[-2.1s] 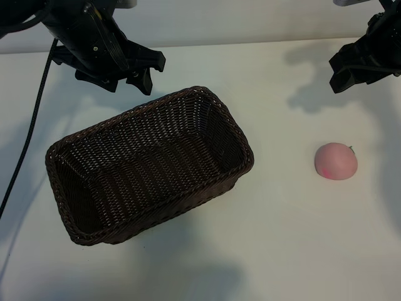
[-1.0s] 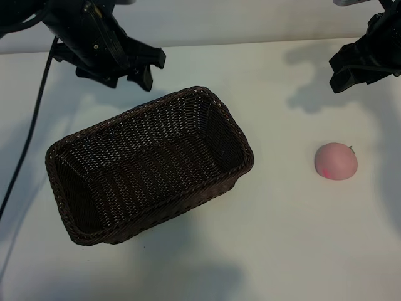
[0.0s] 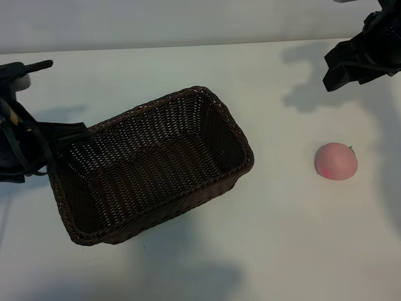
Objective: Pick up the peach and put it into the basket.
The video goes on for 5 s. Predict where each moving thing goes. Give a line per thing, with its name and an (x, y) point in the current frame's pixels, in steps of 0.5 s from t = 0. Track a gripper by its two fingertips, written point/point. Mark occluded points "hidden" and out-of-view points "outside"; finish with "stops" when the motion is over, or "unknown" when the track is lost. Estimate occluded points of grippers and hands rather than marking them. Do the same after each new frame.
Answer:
dark brown wicker basket: (150, 166) (150, 166) (150, 166) (150, 166) (156, 165) (167, 161) (175, 152) (180, 133) (190, 113) (201, 100) (213, 111)
robot's left gripper: (24, 174)/(62, 164) (48, 185)/(82, 173) (60, 196)/(94, 185) (72, 211)/(103, 199) (81, 209)/(106, 198) (90, 207)/(102, 201) (104, 187)/(112, 183) (98, 165)/(105, 161) (97, 109)/(105, 107) (131, 106)/(138, 104) (144, 120)/(151, 119)

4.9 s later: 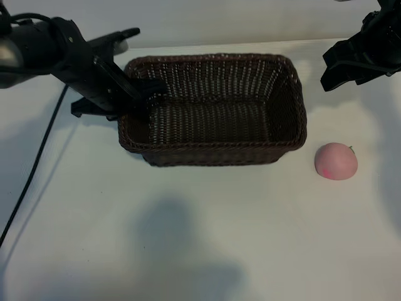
robot's left gripper: (143, 118)/(150, 116) (147, 123)/(154, 122) (144, 126)/(159, 122) (122, 124)/(155, 118) (94, 98)/(130, 93) outside/(1, 76) outside outside outside outside outside
robot's right gripper: (326, 87)/(353, 82) (326, 87)/(353, 82) (326, 88)/(353, 83) (326, 88)/(353, 83) (326, 88)/(353, 83) (326, 89)/(353, 83) (326, 89)/(353, 84) (326, 89)/(353, 84) (326, 89)/(353, 84) (326, 89)/(354, 83) (341, 101)/(369, 92)

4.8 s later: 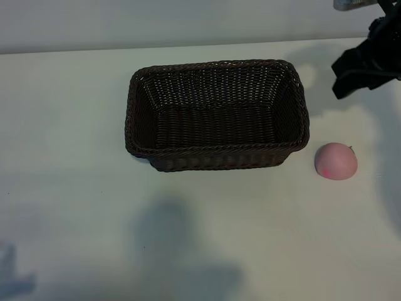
pink peach: (336, 161) (336, 161) (336, 161) (336, 161) (336, 161) (337, 161) (344, 147) (332, 134) (296, 125) (261, 116) (239, 114)
robot's right gripper: (339, 95)/(367, 87) (341, 134)/(368, 125) (340, 148)/(366, 139) (337, 147)/(363, 138) (336, 148)/(361, 139) (322, 167)/(345, 158) (338, 161)/(340, 161) (358, 87)/(360, 86) (325, 52)/(328, 51) (244, 87)/(246, 86) (237, 117)/(240, 116)

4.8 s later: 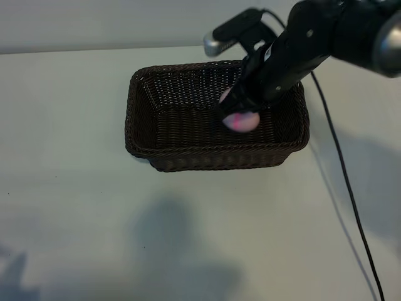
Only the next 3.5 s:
pink peach: (239, 111) (238, 118) (236, 126) (235, 133) stops
robot's right gripper: (239, 109)/(240, 108) (229, 117)/(244, 108) (236, 73)/(264, 57) outside outside outside outside outside

